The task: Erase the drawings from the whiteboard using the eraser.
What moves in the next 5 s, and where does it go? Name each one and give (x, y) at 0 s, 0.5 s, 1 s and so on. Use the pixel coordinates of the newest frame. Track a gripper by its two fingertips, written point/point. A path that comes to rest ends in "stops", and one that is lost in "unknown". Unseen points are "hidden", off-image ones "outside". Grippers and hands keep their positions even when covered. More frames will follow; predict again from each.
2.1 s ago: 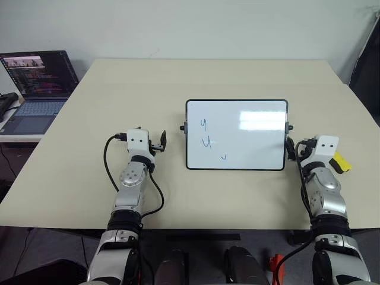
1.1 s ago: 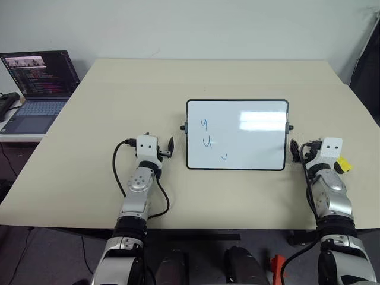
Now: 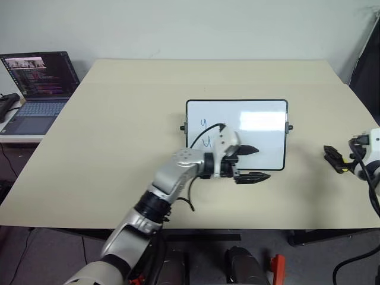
yellow and black eraser: (338, 162) (338, 162) (338, 162) (337, 161) (335, 160) (334, 150) (303, 129) (231, 107) (206, 114) (206, 117) (206, 128)
left gripper: (271, 176)/(259, 151) (294, 176)/(279, 150) (301, 183)/(288, 155) (297, 188)/(283, 159) (295, 187)/(282, 159) (274, 175)/(263, 147) (230, 161)/(219, 136) (182, 158)/(170, 136) (175, 159)/(159, 137) (175, 160)/(159, 139) (174, 161)/(158, 140)
right gripper: (324, 146)/(349, 142) (330, 148)/(353, 144) (323, 154)/(342, 152) (325, 158)/(342, 156) (330, 157)/(338, 154) (330, 148)/(339, 143) (298, 127)/(308, 120) (225, 108)/(234, 97) (200, 116)/(205, 105) (200, 119)/(204, 108) (200, 130)/(203, 120)

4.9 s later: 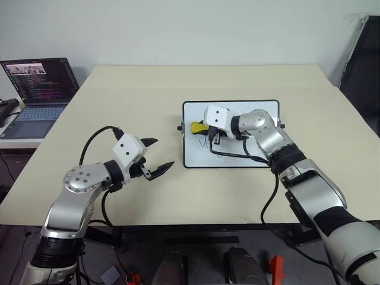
yellow and black eraser: (205, 129) (209, 122) (215, 117) (246, 123) (272, 133) (246, 133) (218, 131) (211, 137) (205, 148) (212, 148) (253, 128)
left gripper: (175, 162)/(159, 140) (173, 160)/(157, 139) (174, 154)/(157, 133) (175, 156)/(160, 132) (176, 160)/(163, 134) (176, 164)/(163, 139) (177, 170)/(164, 146) (175, 173)/(162, 150) (173, 176)/(160, 153) (174, 171)/(161, 147) (176, 165)/(163, 140)
right gripper: (199, 132)/(202, 121) (204, 124)/(207, 113) (209, 119)/(212, 108) (241, 126)/(244, 115) (266, 136)/(271, 124) (241, 136)/(244, 125) (213, 134)/(216, 122) (206, 140)/(208, 129) (199, 151)/(201, 141) (206, 151)/(208, 140) (249, 133)/(250, 121)

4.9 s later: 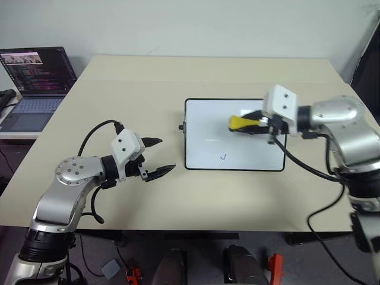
yellow and black eraser: (244, 124) (291, 146) (283, 135) (277, 123) (228, 130) (228, 134) (225, 159) (229, 143) (265, 119) (304, 141) (343, 164)
left gripper: (176, 165)/(163, 141) (175, 163)/(164, 137) (175, 163)/(163, 137) (175, 162)/(163, 137) (176, 165)/(165, 140) (178, 167)/(167, 141) (177, 169)/(166, 143) (181, 166)/(170, 140) (192, 167)/(182, 140) (214, 175)/(206, 146) (236, 183)/(230, 153)
right gripper: (240, 129)/(242, 117) (285, 150)/(286, 139) (277, 139)/(278, 128) (271, 127)/(273, 116) (222, 134)/(225, 122) (221, 137)/(225, 126) (218, 162)/(221, 152) (224, 145)/(230, 135) (261, 119)/(269, 108) (301, 141)/(308, 133) (341, 163)/(347, 158)

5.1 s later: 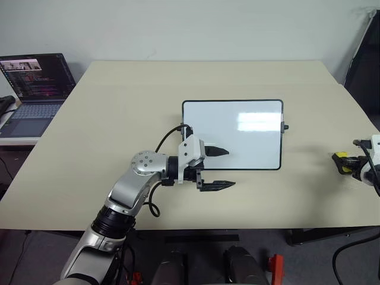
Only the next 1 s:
left gripper: (236, 183)/(229, 153) (216, 147)/(202, 122) (166, 123)/(144, 115)
right gripper: (340, 162)/(349, 157) (326, 133)/(350, 129) (296, 126)/(321, 126)

